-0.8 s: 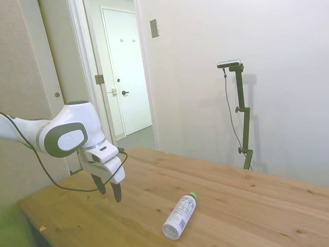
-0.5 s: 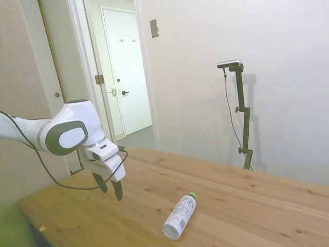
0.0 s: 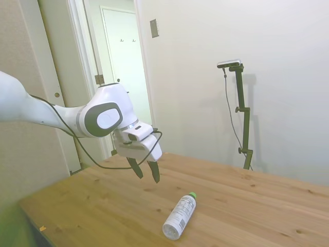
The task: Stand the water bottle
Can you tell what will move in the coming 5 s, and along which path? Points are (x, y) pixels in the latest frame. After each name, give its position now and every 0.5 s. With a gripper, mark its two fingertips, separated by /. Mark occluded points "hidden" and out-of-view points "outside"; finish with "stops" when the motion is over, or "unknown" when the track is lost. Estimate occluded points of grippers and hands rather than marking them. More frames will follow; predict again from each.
white bottle with green cap: (180, 216) (180, 216) (180, 216) (180, 216) (180, 216) (179, 216) (172, 214) (171, 204) (182, 173) (185, 168) (188, 162)
gripper: (158, 179)/(143, 176) (182, 180)/(166, 178) (194, 191)/(178, 187) (201, 198)/(186, 192) (201, 201)/(186, 195) (200, 201)/(187, 197) (195, 203)/(189, 200) (191, 187)/(187, 186) (190, 151)/(186, 150) (197, 138)/(194, 138) (192, 142)/(190, 140)

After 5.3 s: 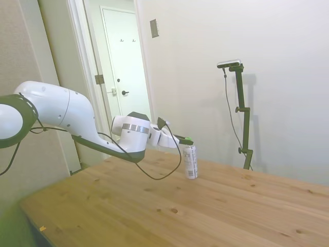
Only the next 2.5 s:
gripper: (191, 143)/(189, 141) (191, 143)/(189, 142) (192, 147)/(188, 144) (186, 146)/(178, 141) (161, 157)/(151, 151) (147, 164)/(133, 159)

